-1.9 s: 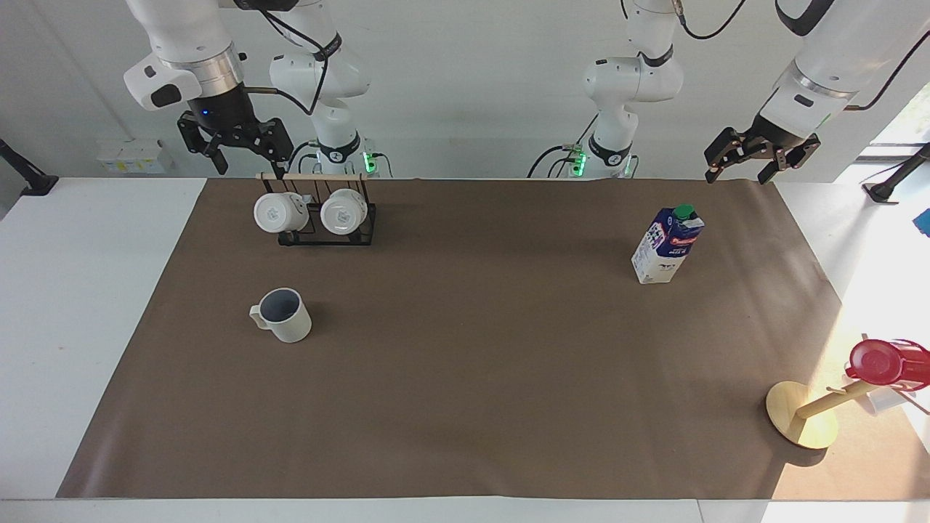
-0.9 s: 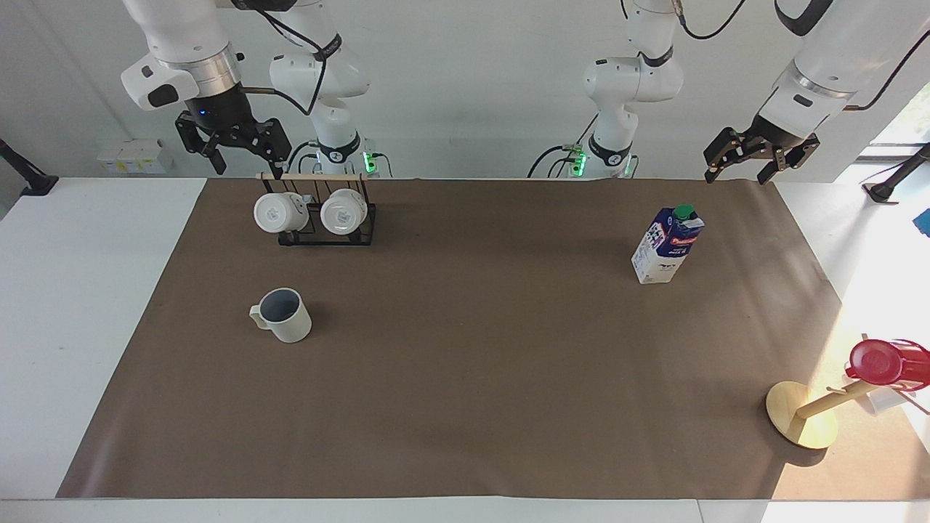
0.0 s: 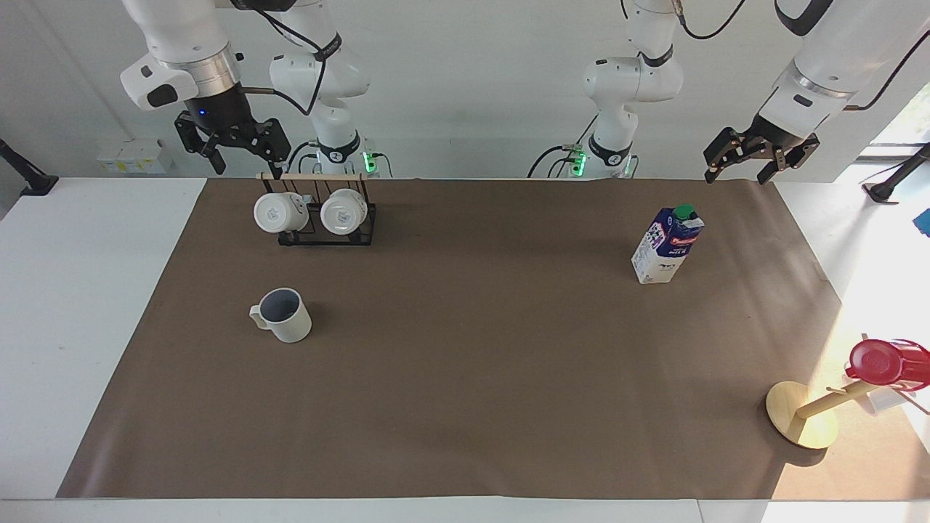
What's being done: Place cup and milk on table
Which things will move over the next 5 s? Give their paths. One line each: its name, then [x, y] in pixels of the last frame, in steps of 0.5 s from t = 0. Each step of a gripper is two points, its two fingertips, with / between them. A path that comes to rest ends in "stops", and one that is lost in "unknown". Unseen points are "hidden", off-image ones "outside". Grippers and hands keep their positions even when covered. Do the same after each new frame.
robot's right gripper: [223, 171]/[276, 176] [223, 171]/[275, 176] [219, 171]/[272, 176] [219, 171]/[272, 176] [219, 171]/[272, 176] [218, 171]/[271, 177] [218, 171]/[271, 177] [217, 171]/[270, 177] [217, 172]/[270, 178] [214, 179]/[267, 185] [216, 219]/[267, 225]

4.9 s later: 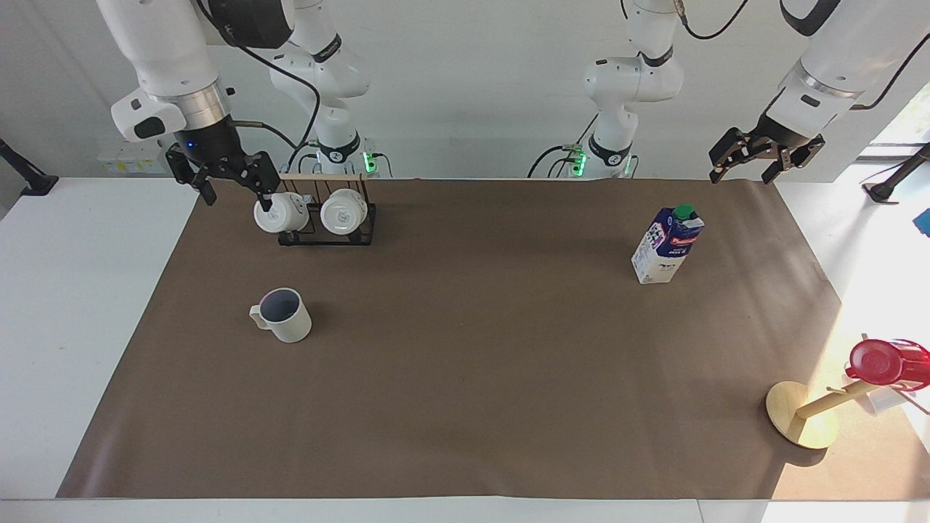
white mug with dark interior: [283, 315] [283, 315] [283, 315] [283, 315] [287, 314] [289, 313] [327, 314] [410, 292] [484, 272] [523, 259] [531, 258]
robot's left gripper: [716, 179]/[764, 180] [716, 179]/[764, 180] [720, 179]/[767, 178] [720, 179]/[767, 178] [720, 179]/[767, 178] [720, 179]/[767, 178] [719, 179]/[767, 178] [718, 178]/[765, 178] [700, 185]/[744, 185] [684, 204]/[725, 204] [667, 204]/[708, 205]
robot's right gripper: [214, 203]/[266, 209] [234, 262]/[281, 268] [258, 292]/[301, 297] [284, 308]/[325, 311] [296, 312]/[323, 314] [309, 314]/[310, 314] [342, 313]/[344, 313] [430, 286]/[432, 286] [511, 272]/[513, 272] [546, 258]/[548, 258] [549, 259]/[551, 259]

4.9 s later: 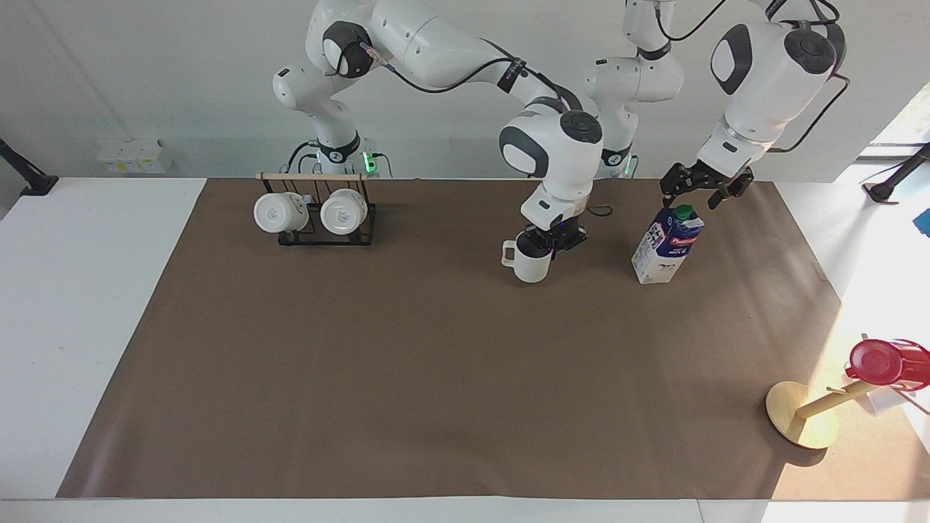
blue and white milk carton: [666, 245] [666, 245] [666, 245] [666, 245] [666, 245] [668, 244] [668, 240] [654, 233] [616, 234] [597, 248] [590, 254]
robot's left gripper: [668, 204]/[709, 205] [668, 206]/[710, 207] [661, 209]/[704, 211] [659, 210]/[701, 214] [654, 220]/[694, 224] [666, 224]/[695, 228] [671, 222]/[693, 224] [653, 216]/[674, 217] [616, 215]/[637, 215] [592, 233]/[612, 232] [585, 240]/[605, 239]
robot's right gripper: [548, 258]/[550, 258] [553, 261]/[557, 261] [542, 259]/[569, 261] [523, 247]/[566, 251] [428, 231]/[472, 241] [325, 205]/[372, 217] [241, 174]/[294, 182] [222, 157]/[278, 163] [226, 152]/[282, 157] stops

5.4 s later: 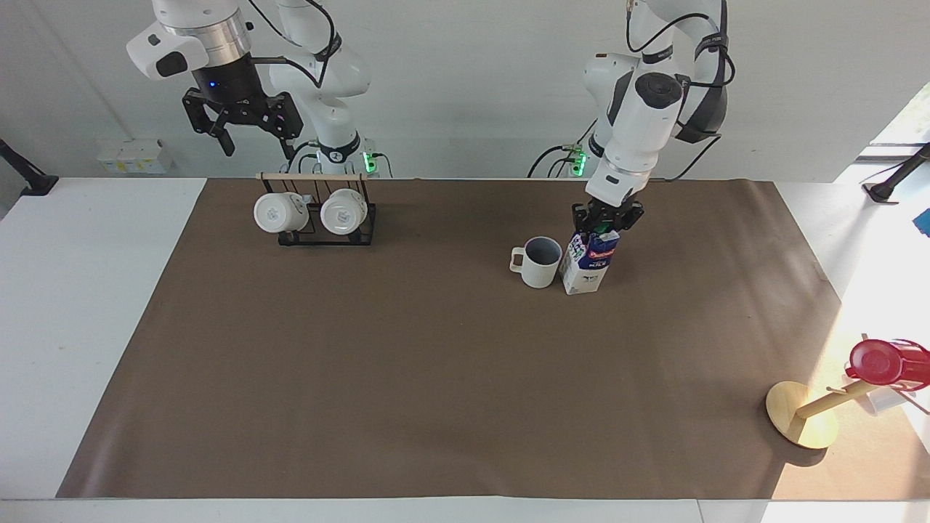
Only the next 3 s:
robot's left gripper: [585, 241]/[605, 240] [577, 239]/[615, 236] [582, 230]/[623, 227] [615, 191]/[659, 188] [689, 163]/[737, 163] [686, 154]/[734, 154] [681, 153]/[730, 154]

